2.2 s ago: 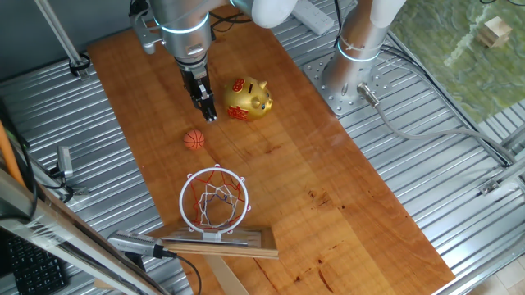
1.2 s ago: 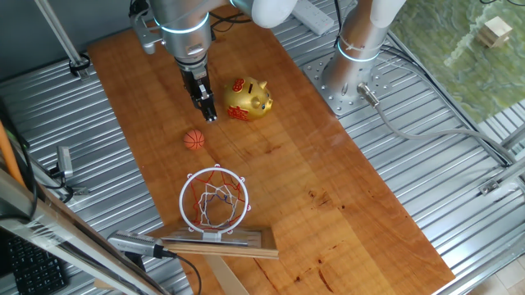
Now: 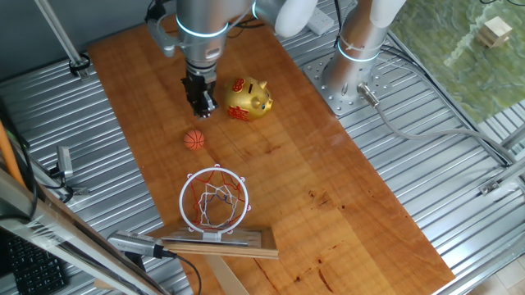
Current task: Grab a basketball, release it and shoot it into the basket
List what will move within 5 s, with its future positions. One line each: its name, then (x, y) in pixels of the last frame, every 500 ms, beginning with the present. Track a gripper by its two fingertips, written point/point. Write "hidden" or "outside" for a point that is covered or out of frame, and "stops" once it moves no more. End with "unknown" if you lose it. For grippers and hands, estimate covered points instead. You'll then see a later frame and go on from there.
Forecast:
gripper: (200, 118)/(195, 111) (198, 114)/(198, 114) (202, 118)/(196, 108) (205, 124)/(190, 101) (203, 130)/(186, 105) (202, 133)/(185, 109) (200, 138)/(183, 113) (200, 143)/(184, 118) (200, 146)/(184, 122) stops

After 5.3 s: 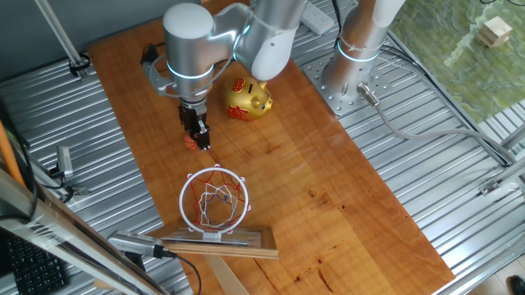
small orange basketball: (194, 139) (193, 139) (192, 139) (190, 134) (187, 125) (184, 116) (180, 123) (187, 132) (196, 139) stops
gripper: (200, 148)/(187, 129) (199, 147)/(188, 129) (196, 144)/(188, 132) (192, 132)/(184, 120) (191, 120)/(182, 107) (189, 118)/(180, 104) (188, 128)/(179, 112) (194, 138)/(187, 120) (204, 144)/(197, 125) stops

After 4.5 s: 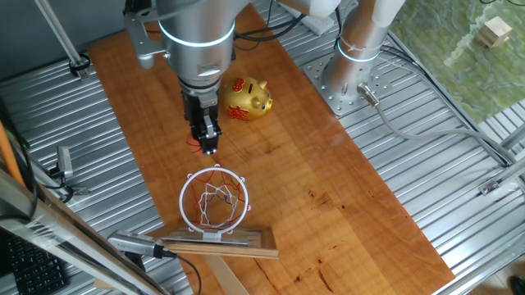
small orange basketball: (199, 143) (199, 143) (199, 143) (201, 146) (204, 151) (209, 165) (213, 184) (214, 192) (217, 197) stops
gripper: (205, 148)/(197, 130) (205, 148)/(197, 130) (206, 148)/(196, 130) (208, 146)/(195, 131) (212, 148)/(199, 132) (218, 165)/(206, 147) (221, 190)/(208, 171) (220, 197)/(207, 178) (224, 202)/(210, 184) stops

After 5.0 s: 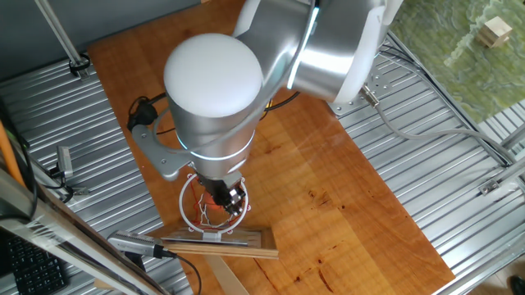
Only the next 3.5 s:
small orange basketball: (218, 197) hidden hidden (130, 166) (81, 168) (62, 158) (51, 148) (49, 140)
gripper: (224, 202)/(211, 184) (229, 207)/(206, 178) (229, 207)/(206, 178) (229, 207)/(206, 178) (227, 200)/(205, 171) (221, 158)/(199, 134) stops

